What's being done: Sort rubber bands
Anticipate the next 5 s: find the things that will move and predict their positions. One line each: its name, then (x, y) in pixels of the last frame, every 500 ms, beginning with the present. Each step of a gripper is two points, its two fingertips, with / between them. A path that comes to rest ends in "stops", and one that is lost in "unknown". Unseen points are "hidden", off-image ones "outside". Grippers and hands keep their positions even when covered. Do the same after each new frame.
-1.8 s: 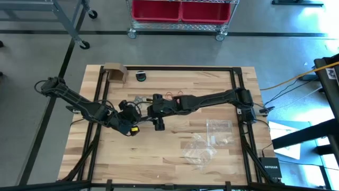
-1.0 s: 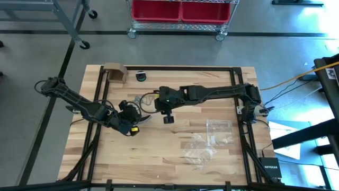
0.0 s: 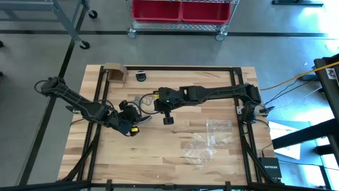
clear plastic bag with grey bands: (139, 120) (139, 123) (139, 127) (140, 127) (140, 127) (140, 127) (139, 127) (138, 127) (138, 127) stops
grey rubber bands: (139, 121) (139, 124) (139, 127) (139, 127) (139, 127) (139, 127) hidden hidden hidden (137, 129) (136, 129)
robot's left gripper: (142, 116)/(142, 116) (141, 119)/(141, 119) (140, 124)/(140, 124) (141, 124)/(141, 124) (141, 124)/(141, 124) (141, 124)/(141, 125) (150, 118)/(151, 124) (151, 117)/(152, 123) (150, 120)/(151, 121) (147, 122)/(147, 123) (148, 122)/(148, 123)
robot's right gripper: (155, 110)/(155, 110) (166, 117)/(166, 117) (163, 121)/(163, 120) (157, 123)/(157, 117) (156, 124)/(155, 122) (155, 123)/(155, 123) (152, 122)/(152, 122) stops

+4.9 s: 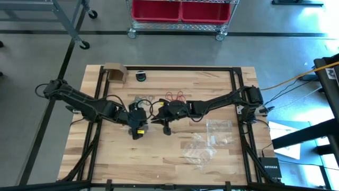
robot's right gripper: (151, 122)/(151, 121) (149, 123)/(149, 120) (148, 120)/(148, 120) (148, 117)/(148, 117) (149, 117)/(149, 117) (147, 126)/(147, 121) (147, 125)/(147, 124) (148, 130)/(148, 130) (147, 123)/(147, 122) (147, 126)/(147, 122) (146, 122)/(146, 122)

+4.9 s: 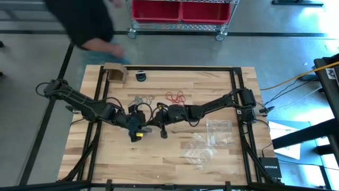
clear plastic bag with grey bands: (138, 128) (139, 126) (139, 124) (140, 125) (138, 126) (135, 127) (133, 129) (128, 131) (122, 133) (118, 132) (117, 132)
grey rubber bands: (139, 129) (139, 127) (139, 125) (139, 126) (137, 127) (135, 129) (132, 131) (127, 133) (121, 136) (119, 135) (119, 135)
robot's left gripper: (147, 124)/(147, 125) (146, 123)/(146, 123) (141, 124)/(142, 125) (134, 125)/(134, 125) (122, 127)/(122, 128) (120, 123)/(121, 126) (139, 115)/(141, 121) (127, 125)/(130, 129) (125, 127)/(127, 131) (138, 115)/(140, 119) (139, 113)/(140, 117)
robot's right gripper: (147, 123)/(147, 123) (149, 113)/(149, 113) (150, 112)/(150, 112) (151, 112)/(151, 112) (151, 113)/(151, 113) (152, 115)/(152, 114) (162, 119)/(162, 113) (163, 126)/(164, 121) (163, 128)/(164, 123) (178, 121)/(179, 116) (196, 142)/(196, 137)

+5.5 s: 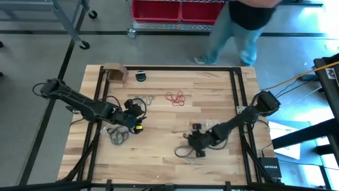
empty clear plastic bag: (195, 152) (170, 136) (169, 136) (167, 137) (162, 137) (160, 136) stops
robot's left gripper: (145, 113)/(146, 117) (152, 114)/(153, 118) (155, 123)/(156, 126) (158, 125)/(159, 129) (157, 118)/(158, 121) (157, 120)/(158, 122) (158, 122)/(159, 125) (159, 121)/(159, 121) stops
robot's right gripper: (190, 144)/(190, 138) (166, 125)/(167, 120) (178, 125)/(179, 120) (173, 131)/(174, 126) (170, 129)/(171, 125) (168, 130)/(169, 125) (166, 129)/(167, 125) (166, 129)/(167, 124) (173, 125)/(174, 119) (171, 125)/(172, 120) (167, 126)/(168, 121)

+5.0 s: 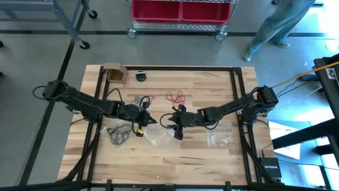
empty clear plastic bag: (159, 135) (159, 135) (158, 135) (158, 133) (158, 128) (157, 119) (158, 121) (157, 122) (157, 120) stops
robot's left gripper: (157, 123)/(157, 123) (157, 123)/(157, 123) (157, 123)/(157, 123) (158, 121)/(158, 121) (158, 116)/(158, 118) (158, 109)/(159, 114) (157, 112)/(157, 117) (150, 113)/(151, 118) (149, 110)/(149, 116) (152, 114)/(152, 119) (156, 116)/(156, 118)
robot's right gripper: (167, 126)/(168, 120) (167, 128)/(168, 123) (167, 127)/(168, 122) (167, 130)/(168, 126) (168, 121)/(168, 121) (164, 110)/(164, 110) (163, 114)/(163, 114) (164, 119)/(164, 119) (163, 122)/(163, 122) stops

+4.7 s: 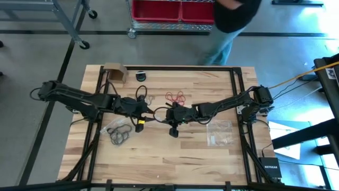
robot's right gripper: (163, 122)/(163, 122) (163, 122)/(163, 122) (162, 118)/(162, 113) (157, 119)/(157, 114) (159, 118)/(159, 117) (168, 119)/(168, 118) (173, 120)/(173, 120) (174, 121)/(174, 119) (166, 115)/(167, 107) (166, 118)/(166, 111) (166, 119)/(167, 113)

